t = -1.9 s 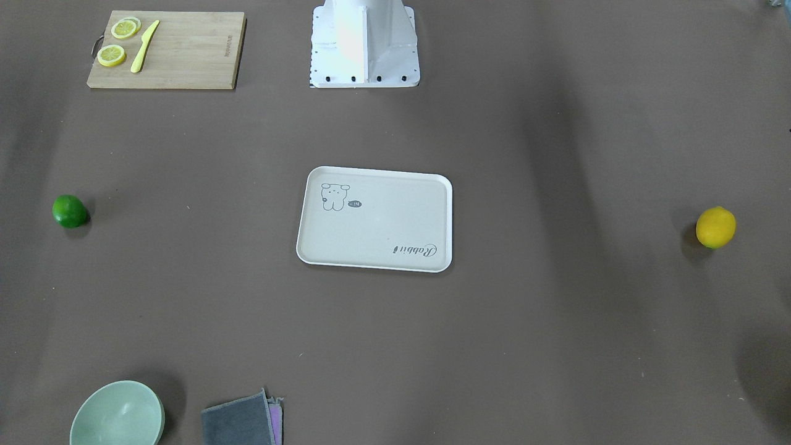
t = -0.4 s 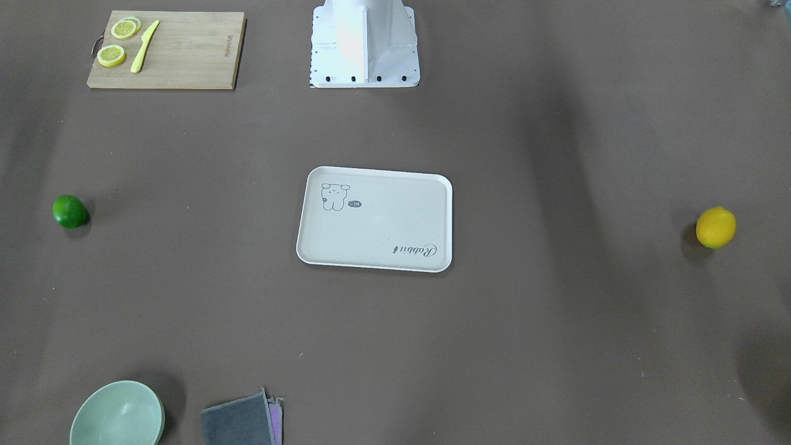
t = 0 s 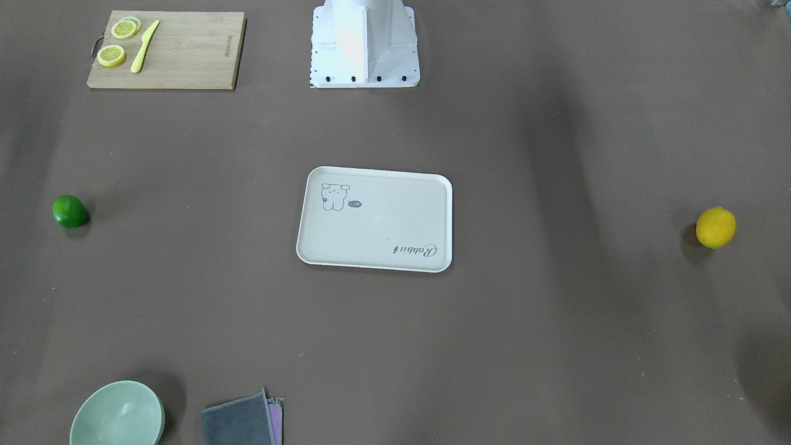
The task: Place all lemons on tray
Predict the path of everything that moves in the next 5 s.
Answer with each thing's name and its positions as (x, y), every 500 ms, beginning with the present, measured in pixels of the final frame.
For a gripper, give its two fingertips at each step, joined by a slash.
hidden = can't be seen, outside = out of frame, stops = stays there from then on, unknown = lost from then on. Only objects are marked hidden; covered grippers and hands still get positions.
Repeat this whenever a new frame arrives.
yellow lemon: (716, 227) (716, 227) (716, 227) (716, 227) (716, 227) (716, 227) (716, 227) (716, 227) (720, 227) (664, 231) (605, 235)
robot's left gripper: outside outside outside outside/(770, 189) (773, 224)/(727, 210) (752, 237)/(709, 221) (746, 236)/(703, 221) (736, 234)/(696, 220) (730, 232)/(700, 221) (709, 233)/(680, 223) (638, 232)/(611, 222)
robot's right gripper: outside outside outside outside outside outside outside outside outside outside (56, 206)/(6, 231)

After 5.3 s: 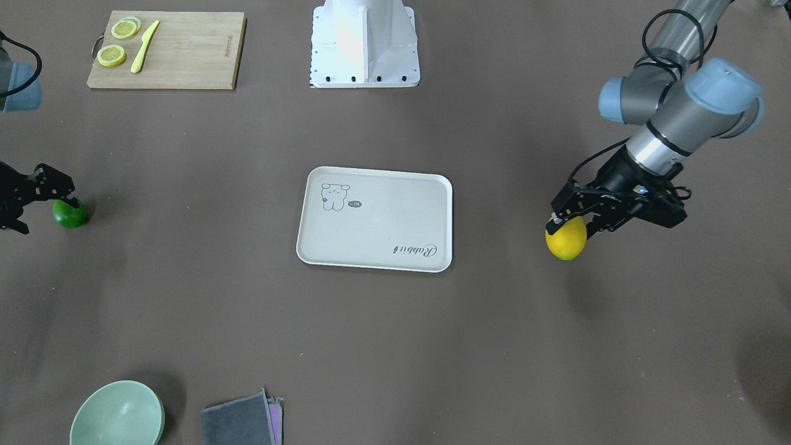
yellow lemon: (566, 237) (509, 235) (483, 230) (462, 225) (442, 219) (423, 211) (414, 210) (406, 210) (396, 210) (385, 212) (373, 215)
green lime: (70, 211) (70, 211) (87, 212) (107, 213) (127, 214) (202, 207) (254, 201) (305, 195) (338, 189) (310, 184) (281, 180)
robot's left gripper: (576, 240)/(548, 233) (515, 238)/(487, 231) (491, 236)/(462, 229) (481, 233)/(452, 226) (452, 223)/(424, 216) (434, 215)/(405, 209) (454, 225)/(414, 216) (494, 240)/(453, 232) (564, 240)/(523, 233) (784, 199)/(743, 188) outside/(786, 191)
robot's right gripper: (75, 206)/(28, 230) (82, 205)/(37, 226) (94, 205)/(53, 223) (101, 209)/(77, 221) (143, 213)/(118, 226) (221, 208)/(196, 219) (296, 194)/(271, 205) (347, 196)/(323, 205) (357, 194)/(331, 204) (262, 145)/(234, 156) (296, 181)/(269, 188)

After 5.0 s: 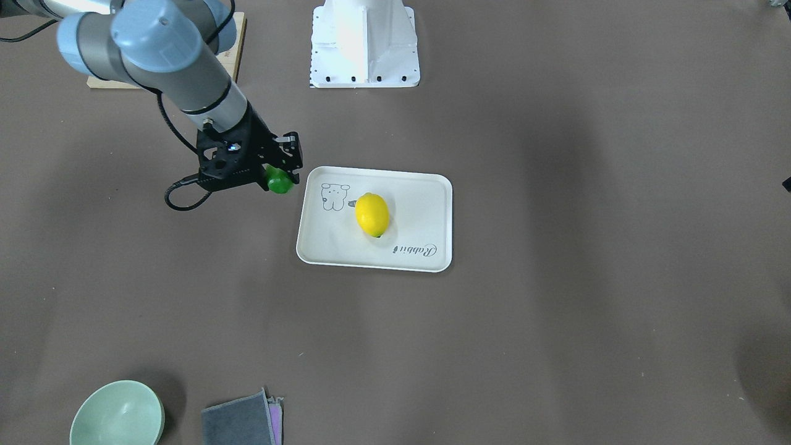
yellow lemon: (372, 215) (378, 212) (384, 210) (390, 209) stops
green lime: (279, 179) (302, 186) (325, 193) (332, 195) stops
robot's left gripper: outside/(785, 193) outside/(775, 222) outside/(775, 228) outside/(775, 222) outside/(783, 220) outside outside outside outside outside outside
robot's right gripper: (299, 183)/(272, 189) (328, 194)/(303, 198) (349, 210)/(325, 215) (354, 224)/(311, 231) (302, 236)/(253, 249) (113, 252)/(60, 268) outside outside outside outside outside

